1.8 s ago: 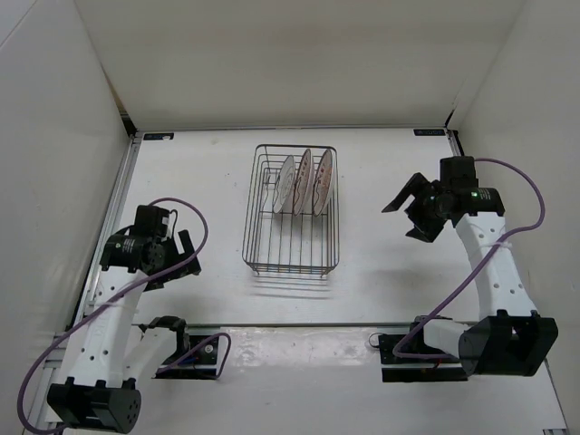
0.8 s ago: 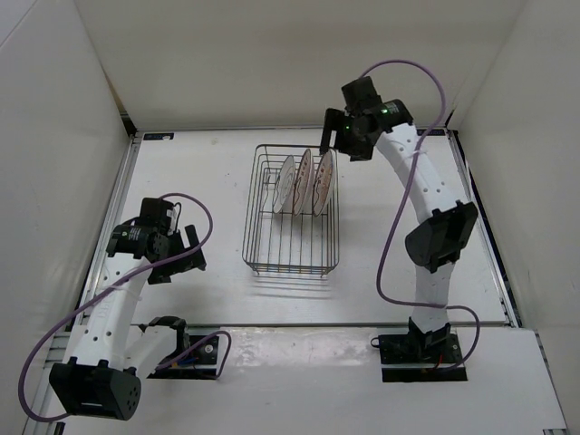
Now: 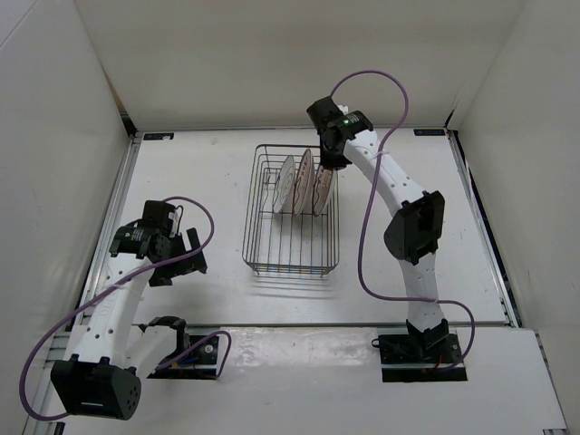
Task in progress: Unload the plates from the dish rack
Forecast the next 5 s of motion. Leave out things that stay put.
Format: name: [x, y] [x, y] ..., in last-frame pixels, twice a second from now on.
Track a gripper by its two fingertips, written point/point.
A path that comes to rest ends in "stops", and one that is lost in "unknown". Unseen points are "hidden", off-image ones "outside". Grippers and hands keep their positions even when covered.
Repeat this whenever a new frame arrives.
orange sunburst plate: [323, 182] [324, 182] [361, 157] [378, 178] [380, 201] [379, 204] [387, 216] stops
robot's left gripper: [172, 281]/[203, 270] [173, 282]/[205, 271] [175, 284]/[206, 273] [175, 284]/[206, 273] [176, 287]/[207, 276] [176, 286]/[207, 276] [177, 288]/[208, 277] stops
robot's right gripper: [333, 168]/[336, 168] [339, 166]/[339, 166] [363, 130]/[364, 130] [418, 183]/[418, 183] [406, 200]/[406, 200] [404, 207]/[406, 208] [408, 239]/[414, 243] [413, 204]/[422, 210] [311, 142]/[323, 143] [293, 178]/[306, 176] [305, 142]/[323, 140]

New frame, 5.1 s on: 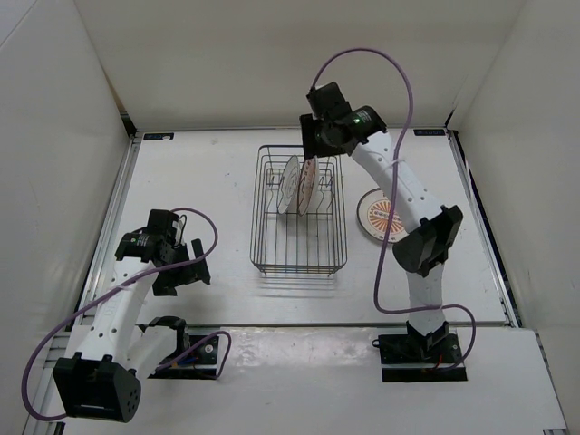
orange sunburst plate: [308, 182] [308, 182] [312, 171] [364, 131] [400, 194] [391, 198] [386, 207] [389, 212] stops
wire dish rack: [299, 210] [299, 210] [312, 211] stops
robot's right gripper: [307, 154]/[326, 152] [311, 183]/[319, 182] [321, 168]/[324, 168] [411, 118]/[414, 120] [404, 203]/[406, 205] [396, 204]/[398, 206] [398, 214]/[404, 220] [407, 227]/[424, 239] [375, 181]/[391, 188] [345, 218]/[359, 220] [342, 219]/[349, 221]

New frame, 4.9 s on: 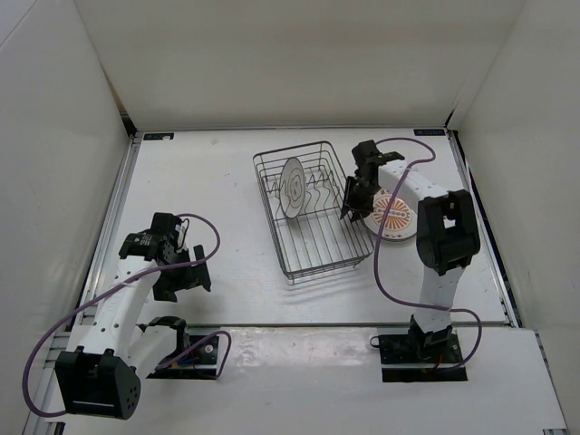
white plate with dark rim: [293, 188] [301, 179] [301, 179] [301, 179] [301, 179] [300, 178] [304, 168] [330, 136] [306, 133] [268, 144] [273, 142]
robot's left gripper: [177, 298]/[208, 288] [177, 298]/[208, 288] [177, 298]/[208, 288] [177, 296]/[208, 286] [176, 298]/[208, 288] [176, 298]/[207, 288] [176, 298]/[207, 288] [177, 288]/[208, 278] [237, 176]/[250, 165] [249, 171]/[255, 155] [248, 183]/[255, 165]
robot's right gripper: [342, 218]/[351, 220] [342, 223]/[352, 227] [351, 176]/[366, 180] [300, 166]/[316, 167] [301, 179]/[312, 178] [306, 175]/[310, 175] [312, 166]/[313, 166] [338, 132]/[339, 132] [295, 132]/[296, 132] [282, 140]/[283, 141] [295, 135]/[295, 136]

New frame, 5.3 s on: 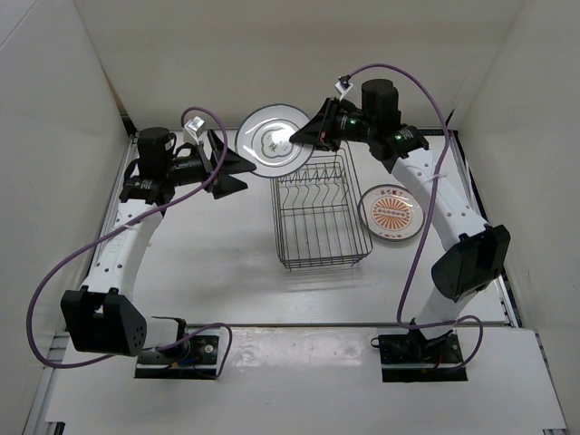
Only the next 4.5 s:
white plate with dark rim: [275, 140] [246, 147] [225, 162] [245, 206] [245, 211] stops
robot's left gripper: [248, 184]/[255, 166] [251, 172]/[251, 172] [200, 172]/[201, 170] [233, 212]/[234, 211] [220, 236]/[232, 226] [200, 228]/[217, 213] [191, 209]/[208, 191] [189, 208]/[206, 187] [188, 208]/[205, 185] [177, 222]/[201, 202]
robot's right gripper: [290, 138]/[290, 139] [281, 153]/[287, 161] [352, 155]/[377, 168] [372, 169]/[393, 183] [383, 165]/[401, 182] [362, 161]/[378, 177] [346, 181]/[363, 190] [345, 199]/[356, 206] [343, 176]/[366, 190] [382, 195]/[411, 206]

